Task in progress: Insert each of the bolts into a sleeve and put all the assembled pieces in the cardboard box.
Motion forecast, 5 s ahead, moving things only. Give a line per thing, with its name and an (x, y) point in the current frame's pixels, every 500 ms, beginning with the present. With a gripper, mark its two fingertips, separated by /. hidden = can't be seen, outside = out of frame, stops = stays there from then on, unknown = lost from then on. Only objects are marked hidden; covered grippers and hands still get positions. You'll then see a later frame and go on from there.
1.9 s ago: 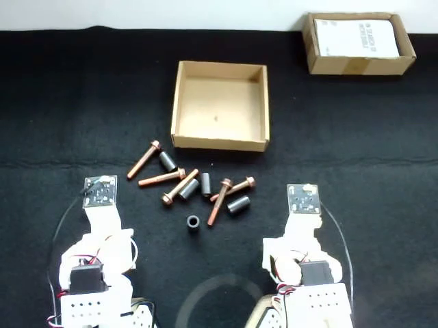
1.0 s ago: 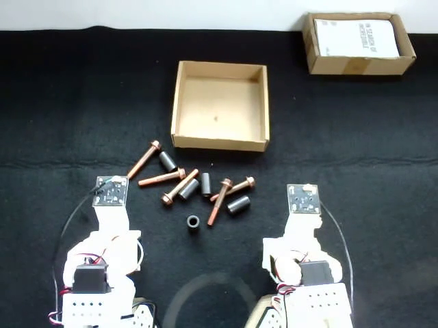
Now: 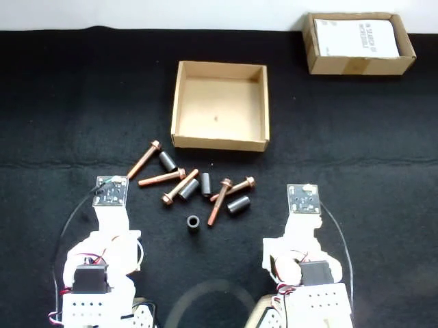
left gripper: (118, 231)/(127, 232) (109, 224)/(119, 225) (100, 217)/(111, 218) (98, 213)/(111, 214) (99, 211)/(113, 212) (100, 212)/(117, 213) (103, 216)/(127, 217) (106, 221)/(136, 221) (103, 221)/(135, 221) (107, 227)/(136, 226) (106, 228)/(134, 226)
right gripper: (285, 239)/(293, 239) (285, 239)/(293, 239) (285, 239)/(293, 239) (283, 240)/(292, 239) (276, 217)/(286, 216) (262, 182)/(274, 180) (249, 181)/(266, 177) (235, 181)/(258, 174) (231, 191)/(255, 183) (231, 203)/(255, 197) (219, 204)/(244, 197)

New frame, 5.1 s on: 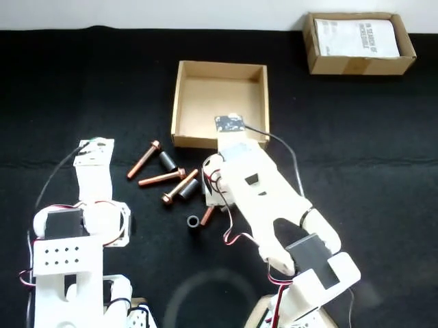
left gripper: (105, 228)/(133, 226) (101, 230)/(127, 228) (103, 232)/(129, 230) (103, 232)/(129, 230) (105, 233)/(131, 231) (107, 234)/(132, 233) (107, 235)/(132, 234) (108, 238)/(133, 236) (107, 237)/(133, 236) (107, 237)/(132, 235) (105, 233)/(130, 232)
right gripper: (216, 204)/(241, 196) (220, 204)/(244, 198) (221, 197)/(246, 191) (217, 201)/(242, 196) (220, 204)/(245, 200) (223, 205)/(248, 202) (225, 207)/(248, 205) (226, 208)/(248, 208) (225, 206)/(246, 206) (222, 197)/(243, 197) (223, 187)/(241, 187)

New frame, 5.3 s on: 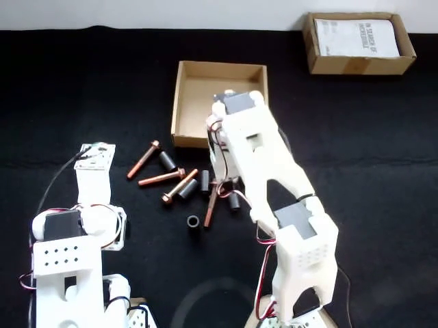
copper flange bolt: (144, 159) (144, 159) (144, 159) (144, 159) (144, 159) (144, 159) (144, 159) (143, 159) (143, 156) (142, 144) (137, 124)
left gripper: (104, 232)/(128, 230) (105, 233)/(129, 232) (107, 236)/(131, 234) (107, 236)/(130, 234) (105, 236)/(129, 234) (96, 208)/(124, 206) (111, 172)/(139, 171) (127, 159)/(150, 159) (138, 152)/(154, 152) (140, 139)/(149, 140) (135, 117)/(144, 118)
right gripper: (223, 181)/(240, 182) (223, 192)/(242, 193) (219, 198)/(241, 198) (219, 196)/(239, 196) (224, 188)/(238, 188) (234, 149)/(249, 147) (269, 146)/(284, 144) (296, 154)/(311, 153) (313, 157)/(329, 158) (313, 152)/(328, 153) (295, 143)/(311, 143)

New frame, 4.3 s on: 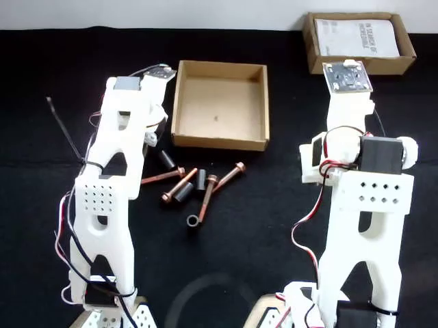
black metal sleeve: hidden hidden hidden hidden (201, 168) (208, 189) (218, 193) (218, 189) (220, 188) (224, 187) (225, 186)
copper flange bolt: (144, 152) (139, 132) (132, 124) (115, 166) (118, 189) (152, 168) (189, 146) (214, 154) (218, 157) (223, 161) (224, 168)
left gripper: (142, 148)/(151, 149) (137, 126)/(146, 127) (129, 115)/(138, 116) (112, 150)/(123, 152) (113, 172)/(124, 173) (146, 155)/(157, 157) (183, 138)/(196, 141) (207, 141)/(221, 146) (212, 145)/(226, 149) (217, 148)/(232, 154) (218, 154)/(232, 162)
right gripper: (320, 155)/(335, 156) (302, 147)/(318, 147) (279, 143)/(294, 142) (231, 158)/(246, 153) (197, 169)/(215, 164) (197, 193)/(215, 186) (207, 195)/(224, 188) (208, 192)/(225, 184) (210, 192)/(227, 184) (213, 190)/(230, 183) (215, 189)/(232, 182)

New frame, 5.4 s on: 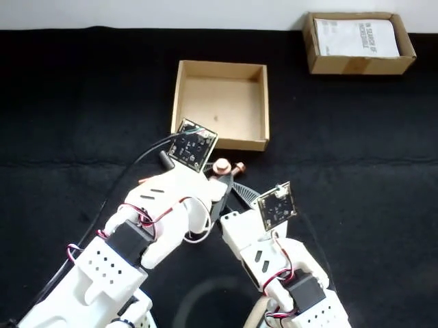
black metal sleeve: (224, 186) (224, 187) (233, 178) (244, 133) (249, 94) hidden (250, 109) hidden hidden (253, 111) (253, 111)
copper flange bolt: (222, 177) (224, 189) (233, 181) (244, 136) (250, 93) (251, 80) (250, 113) hidden hidden (253, 115) (253, 115)
left gripper: (215, 165)/(231, 173) (209, 176)/(243, 197) (185, 188)/(218, 206) (146, 184)/(173, 192) (122, 185)/(143, 187) (125, 193)/(144, 194) (123, 200)/(140, 201) (123, 204)/(142, 203) (123, 206)/(142, 206) stops
right gripper: (214, 189)/(231, 182) (216, 189)/(232, 181) (223, 178)/(242, 172) (234, 132)/(253, 128) (240, 89)/(259, 86) (242, 77)/(259, 75) (241, 108)/(259, 105) (237, 102)/(258, 100) (228, 109)/(251, 104) (192, 163)/(219, 150) (209, 231)/(230, 215)

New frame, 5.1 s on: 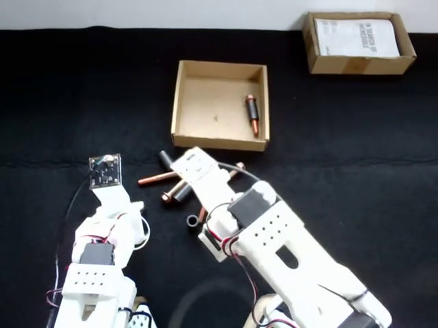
black metal sleeve: (193, 223) hidden hidden hidden hidden hidden (181, 219) (174, 220) hidden hidden hidden
left gripper: (124, 208)/(143, 207) (121, 207)/(141, 206) (120, 207)/(139, 205) (119, 207)/(139, 205) (114, 208)/(134, 205) (103, 210)/(121, 206) (91, 212)/(107, 206) (86, 214)/(101, 208) stops
right gripper: (213, 245)/(232, 228) (198, 234)/(216, 219) (188, 228)/(204, 213) (182, 229)/(199, 213) (178, 227)/(194, 211) (175, 224)/(191, 207) (171, 220)/(188, 204) (167, 224)/(182, 209) (162, 224)/(175, 210) (160, 212)/(170, 202) (159, 181)/(170, 172)

